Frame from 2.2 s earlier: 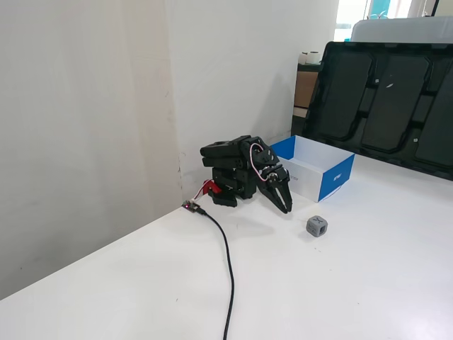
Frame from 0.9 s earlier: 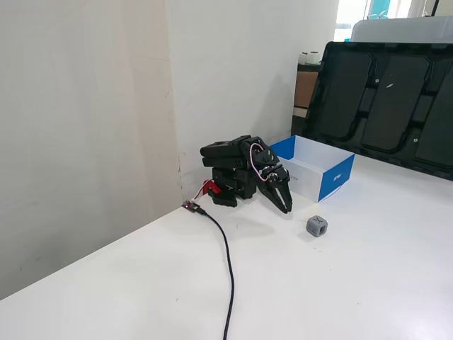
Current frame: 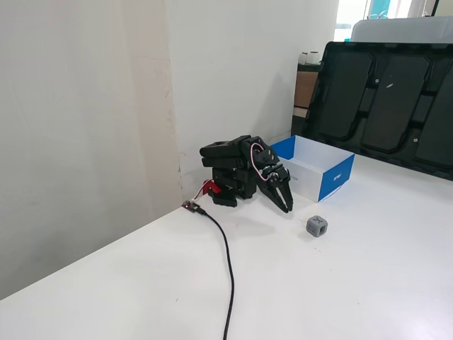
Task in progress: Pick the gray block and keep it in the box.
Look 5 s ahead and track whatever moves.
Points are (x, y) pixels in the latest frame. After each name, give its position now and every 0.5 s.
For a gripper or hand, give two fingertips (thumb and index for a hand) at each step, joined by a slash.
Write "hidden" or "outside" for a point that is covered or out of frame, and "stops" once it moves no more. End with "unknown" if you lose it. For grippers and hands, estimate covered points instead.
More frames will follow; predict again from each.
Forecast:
gray block: (316, 226) (316, 226) (316, 226) (316, 226) (316, 226) (316, 226) (316, 226) (316, 226) (316, 226) (331, 205) (342, 175)
gripper: (289, 212)/(289, 212) (290, 209)/(290, 209) (291, 202)/(291, 202) (297, 204)/(297, 204) (307, 204)/(313, 206) (309, 213)/(320, 218) (314, 221)/(326, 227) (314, 226)/(326, 232) (316, 225)/(324, 230) (325, 217)/(334, 221) (344, 173)/(355, 172)

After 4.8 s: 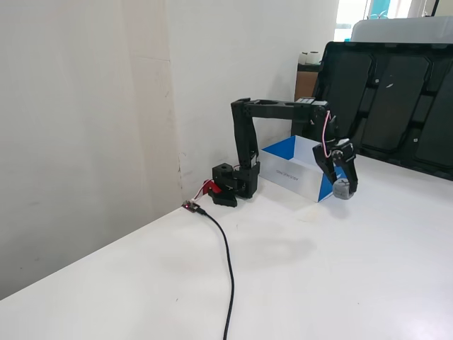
gray block: (342, 188) (342, 155) (331, 140) (330, 153) (329, 165) (328, 171) stops
gripper: (342, 190)/(352, 192) (338, 158)/(349, 156) (326, 144)/(335, 141) (314, 145)/(322, 142) (309, 146)/(321, 143) (307, 144)/(318, 142) (323, 150)/(327, 148) (330, 173)/(334, 172) (303, 201)/(303, 201) (291, 211)/(291, 211) (286, 216)/(286, 216)

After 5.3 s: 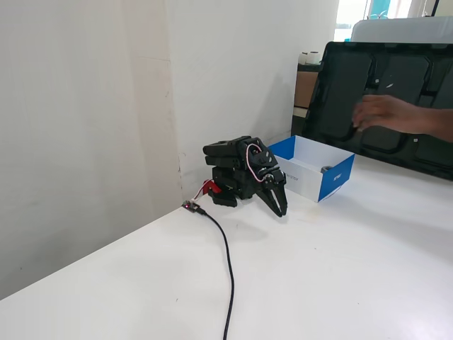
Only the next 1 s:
human hand: (358, 130)/(353, 125) (342, 151)/(336, 149) (325, 172)/(319, 174)

